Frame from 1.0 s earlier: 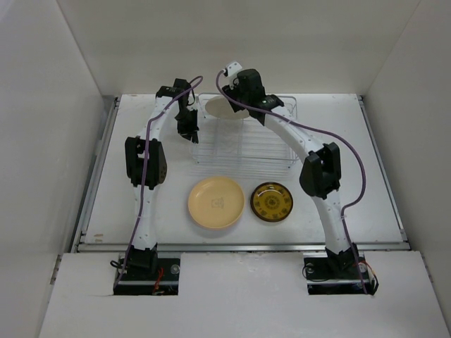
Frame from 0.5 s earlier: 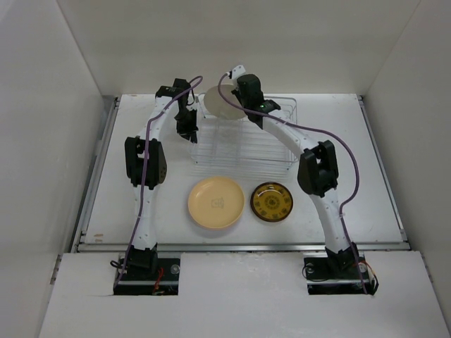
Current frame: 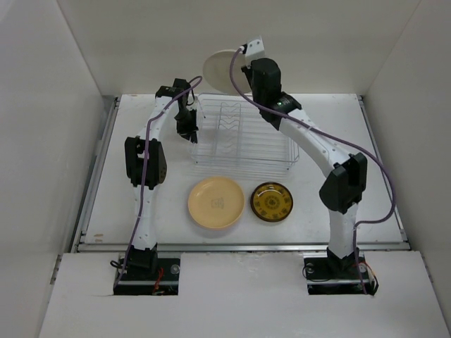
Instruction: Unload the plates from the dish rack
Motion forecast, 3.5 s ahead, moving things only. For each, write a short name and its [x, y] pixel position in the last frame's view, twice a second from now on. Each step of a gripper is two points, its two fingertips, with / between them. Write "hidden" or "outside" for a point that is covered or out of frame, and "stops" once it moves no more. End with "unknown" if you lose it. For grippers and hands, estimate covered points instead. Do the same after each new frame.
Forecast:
cream plate: [229, 72] [227, 138] [218, 194] [216, 202] stops
robot's left gripper: [195, 143]/[197, 142] [198, 141]/[200, 141] [194, 141]/[198, 140] [186, 141]/[197, 140] [179, 133]/[192, 133] [130, 131]/[152, 128] [99, 171]/[121, 165] [99, 173]/[122, 166]
robot's right gripper: [261, 68]/[261, 68] [253, 127]/[253, 127] [240, 179]/[240, 179] [237, 191]/[241, 187] [236, 173]/[254, 161] [335, 139]/[363, 151] [338, 154]/[367, 166] [345, 157]/[374, 171]

